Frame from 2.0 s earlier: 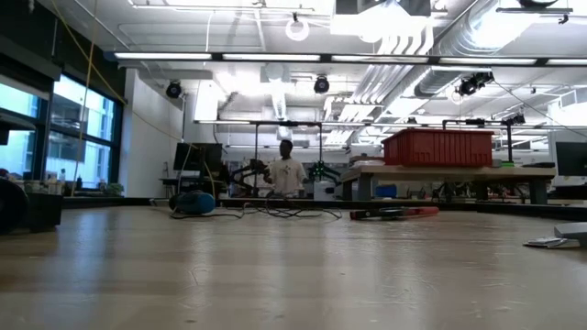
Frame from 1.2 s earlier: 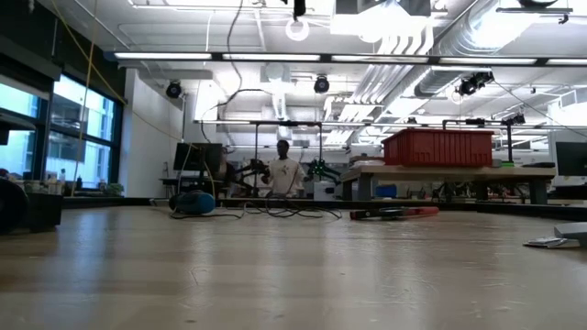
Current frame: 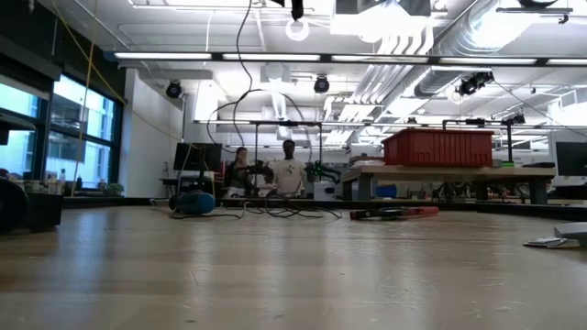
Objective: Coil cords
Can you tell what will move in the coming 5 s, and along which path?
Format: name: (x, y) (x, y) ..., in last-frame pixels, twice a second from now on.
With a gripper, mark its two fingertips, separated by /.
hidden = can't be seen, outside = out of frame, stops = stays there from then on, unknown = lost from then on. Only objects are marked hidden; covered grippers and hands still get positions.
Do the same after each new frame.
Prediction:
black cord: (257, 158) (258, 157) (258, 157) (265, 158) (275, 160) (285, 162) (289, 155) (289, 152) (288, 151) (287, 150) (283, 147)

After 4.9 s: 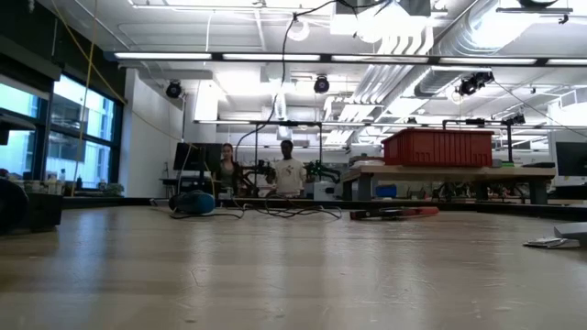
black cord: (282, 146) (290, 150) (280, 148) (272, 147) (266, 147) (257, 152) (252, 155) (263, 149) (259, 143) stops
black robot gripper: outside outside outside outside outside outside (310, 3)/(323, 14) (300, 1)/(313, 11) (299, 1)/(312, 10) (294, 3)/(307, 13) (291, 4)/(304, 15)

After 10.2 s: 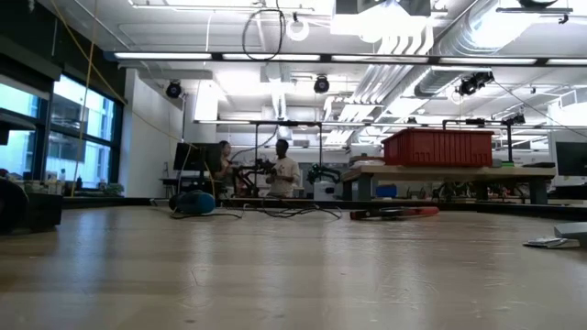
black cord: (268, 142) (264, 142) (271, 142) (262, 144) (258, 155) (282, 153) (275, 154) (278, 154) (276, 154) (277, 158) (280, 161)

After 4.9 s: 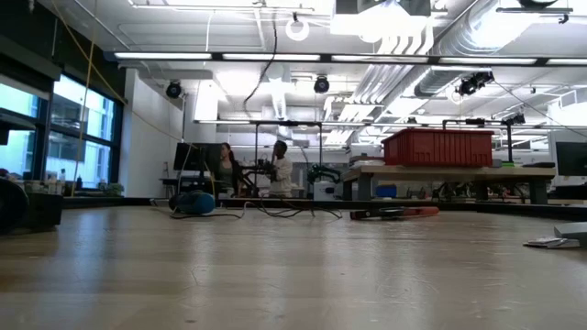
black cord: (277, 160) (260, 161) (252, 154) (253, 151) (252, 151) (252, 149) (253, 148) (253, 148) (253, 148) (253, 148) (264, 156)

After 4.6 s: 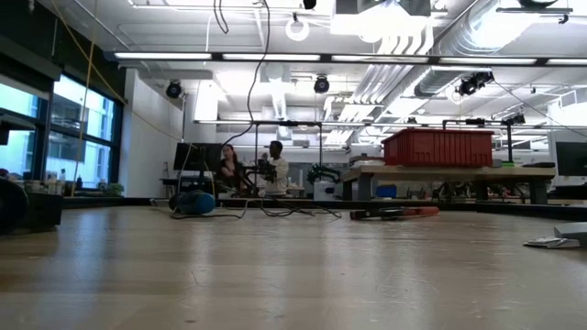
black cord: (253, 148) (267, 158) (281, 167) (285, 169) (287, 169) (288, 169) (282, 169) (276, 167) (273, 166) (264, 168) (264, 169)

